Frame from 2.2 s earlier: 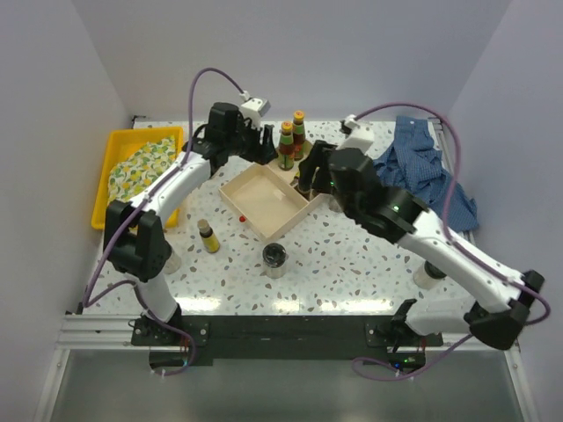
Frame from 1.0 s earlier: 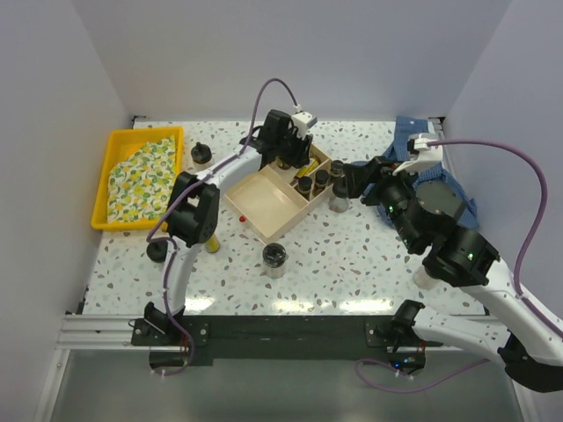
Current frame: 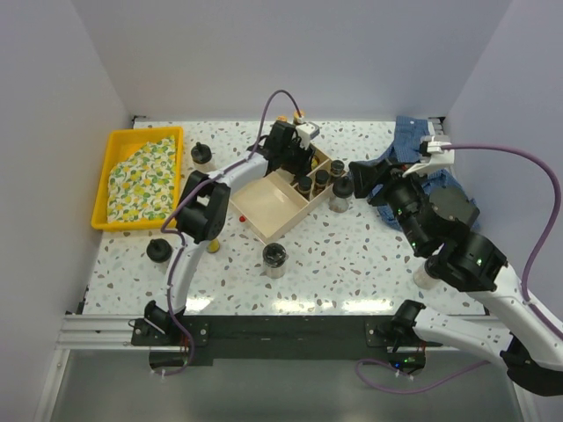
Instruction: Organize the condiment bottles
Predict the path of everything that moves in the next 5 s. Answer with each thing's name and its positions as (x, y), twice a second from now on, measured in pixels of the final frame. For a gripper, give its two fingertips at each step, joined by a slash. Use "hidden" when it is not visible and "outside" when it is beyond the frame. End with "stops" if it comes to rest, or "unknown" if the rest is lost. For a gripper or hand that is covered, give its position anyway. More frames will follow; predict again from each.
small yellow bottle: (305, 170) (305, 170) (305, 170) (305, 170) (305, 170) (301, 169) (299, 164) (297, 155) (297, 156) (285, 173) (277, 186)
robot's left gripper: (300, 165)/(310, 171) (297, 163)/(308, 171) (297, 165)/(308, 173) (297, 169)/(307, 176) (299, 171)/(307, 177) (296, 171)/(304, 177) (295, 165)/(304, 171) (294, 151)/(303, 158) (298, 149)/(308, 155) (286, 170)/(294, 177) (281, 184)/(289, 191)
robot's right gripper: (351, 162)/(372, 161) (354, 161)/(375, 161) (357, 160)/(377, 160) (361, 161)/(381, 161) (364, 161)/(384, 161) (365, 162)/(385, 162) (367, 162)/(387, 163) (351, 163)/(372, 164) (336, 168)/(363, 171) (309, 195)/(330, 168) (294, 192)/(296, 167)

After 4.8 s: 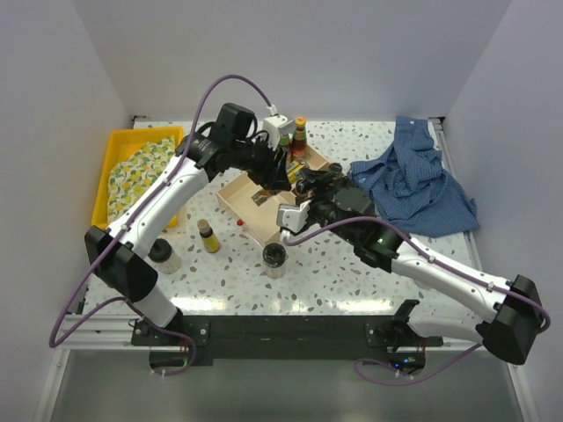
small yellow bottle: (278, 183) (276, 188) (275, 189) (279, 190) (277, 164) (273, 164) (275, 158) (281, 153) (303, 147) (309, 152) (311, 154)
robot's left gripper: (282, 180)/(290, 187) (283, 187)/(291, 193) (277, 178)/(292, 188) (246, 119)/(272, 126) (247, 120)/(270, 132) (257, 134)/(275, 142) (271, 139)/(277, 142) (278, 130)/(284, 132) (302, 117)/(310, 121) (310, 130)/(317, 135) (313, 135)/(320, 140)
robot's right gripper: (296, 197)/(301, 169) (291, 189)/(290, 171) (289, 185)/(289, 173) (292, 196)/(296, 182) (278, 185)/(290, 175) (272, 183)/(283, 174) (272, 183)/(284, 175) (279, 177)/(308, 162) (330, 171)/(365, 165) (351, 172)/(387, 171) (348, 174)/(384, 172)

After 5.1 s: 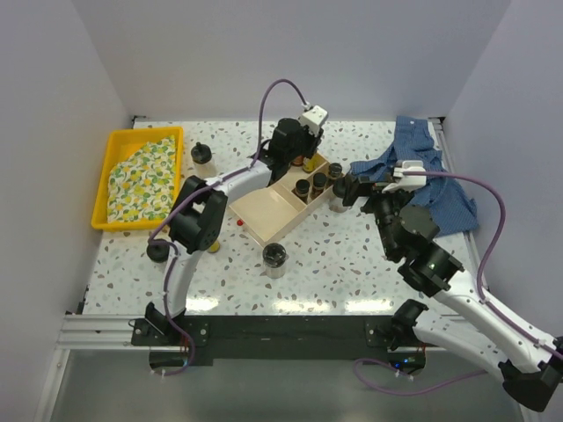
small yellow bottle: (208, 236) (208, 236) (208, 236) (208, 236) (208, 236) (207, 236) (232, 188) (266, 166) (300, 154) (300, 161) (299, 162)
robot's left gripper: (313, 135)/(320, 140) (304, 124)/(327, 139) (261, 139)/(291, 151) (192, 201)/(223, 204) (195, 224)/(220, 225) (201, 230)/(211, 230) (217, 178)/(228, 179) (278, 152)/(286, 155) (292, 148)/(300, 152) (294, 154)/(302, 158) (293, 149)/(311, 158)
robot's right gripper: (348, 174)/(384, 172) (345, 177)/(381, 177) (348, 194)/(382, 195) (341, 213)/(372, 211) (340, 217)/(371, 214) (342, 217)/(373, 214) (342, 220)/(372, 217) (343, 217)/(372, 215) stops

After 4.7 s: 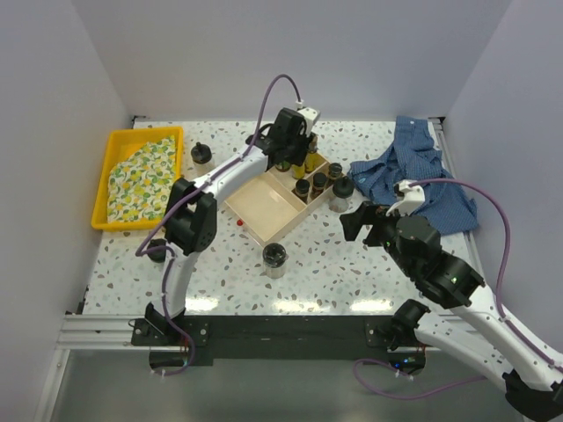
wooden divided tray: (277, 194) (277, 194) (277, 194) (277, 194) (277, 194) (279, 192) (283, 181) (285, 168) (285, 159) (285, 154) (284, 152)
green-label sauce bottle: (282, 147) (282, 147) (282, 147) (282, 147) (282, 147) (285, 145) (290, 136) (292, 124) (292, 116) (292, 111) (292, 109)
red-label sauce bottle: hidden hidden (299, 142) (299, 142) (299, 142) (302, 140) (307, 131) (309, 120) (308, 112) (308, 108) (308, 105)
small yellow bottle: (311, 154) (311, 154) (311, 154) (311, 154) (311, 154) (313, 153) (317, 144) (320, 133) (318, 124) (318, 120) (318, 117)
small yellow bottle: (299, 162) (299, 162) (299, 162) (299, 162) (299, 162) (301, 160) (305, 151) (307, 139) (306, 130) (305, 126) (305, 123)
small dark spice jar: (302, 191) (302, 191) (302, 191) (302, 191) (302, 191) (302, 188) (305, 179) (305, 166) (305, 156) (303, 151) (302, 148)
small dark spice jar: (318, 185) (318, 185) (318, 185) (318, 185) (318, 185) (320, 183) (322, 174) (323, 162) (322, 153) (320, 148) (319, 146)
small dark spice jar: (334, 174) (334, 174) (334, 174) (334, 174) (334, 174) (336, 173) (338, 165) (339, 154) (337, 145) (336, 141) (335, 138)
robot's left gripper: (294, 152)/(304, 158) (292, 147)/(313, 157) (250, 157)/(278, 162) (220, 206)/(245, 207) (228, 213)/(248, 214) (232, 211)/(247, 212) (237, 198)/(250, 198) (241, 186)/(254, 185) (242, 179)/(254, 178) (241, 173)/(255, 173) (236, 158)/(263, 158)
robot's right gripper: (341, 216)/(371, 215) (340, 216)/(369, 218) (317, 224)/(334, 233) (297, 223)/(311, 234) (290, 218)/(299, 226) (297, 211)/(299, 213) (300, 200)/(301, 201) (299, 184)/(300, 185) (298, 174)/(300, 175) (298, 169)/(300, 170) (295, 165)/(297, 167)

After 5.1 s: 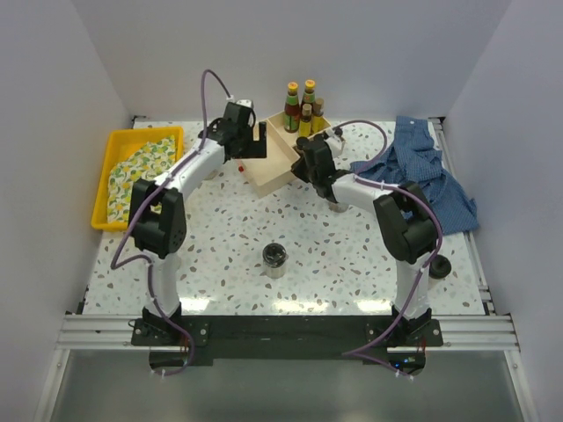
clear jar with black spout lid: (203, 162) (203, 162) (203, 162) (203, 162) (212, 147) (225, 123) (244, 118) (259, 135) stops
robot's left gripper: (234, 153)/(262, 153) (178, 133)/(211, 128) (176, 146)/(207, 144) (188, 152)/(215, 152) (192, 152)/(212, 153) (197, 117)/(217, 117) (229, 104)/(249, 106) (247, 126)/(264, 128) (242, 120)/(267, 123) (182, 112)/(213, 105) (149, 164)/(179, 152)
robot's right gripper: (294, 165)/(297, 167) (286, 156)/(309, 166) (312, 160)/(340, 158) (324, 178)/(354, 174) (336, 180)/(367, 175) (343, 182)/(374, 176) (343, 178)/(375, 173) (339, 174)/(371, 171) (340, 170)/(372, 167) (353, 174)/(387, 178) (357, 184)/(391, 192)

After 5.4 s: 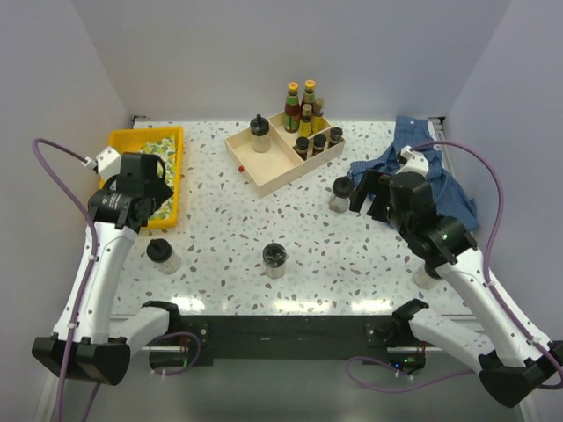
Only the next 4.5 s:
clear jar with black lid: (164, 256) (164, 256) (164, 256) (166, 252) (188, 246) hidden hidden hidden (244, 140) (246, 143)
robot's left gripper: (134, 215)/(159, 194) (137, 253)/(160, 225) (150, 261)/(172, 237) (155, 260)/(172, 241) (176, 254)/(194, 240) (202, 178)/(224, 171) (239, 126)/(261, 128) (233, 130)/(253, 131) (232, 138)/(251, 140) (231, 139)/(255, 143)
robot's right gripper: (352, 194)/(385, 201) (347, 200)/(378, 207) (351, 199)/(381, 206) (353, 200)/(384, 207) (354, 201)/(385, 207) (355, 201)/(386, 205) (348, 201)/(377, 201) (348, 199)/(377, 200) (344, 195)/(375, 195) (345, 200)/(375, 202)

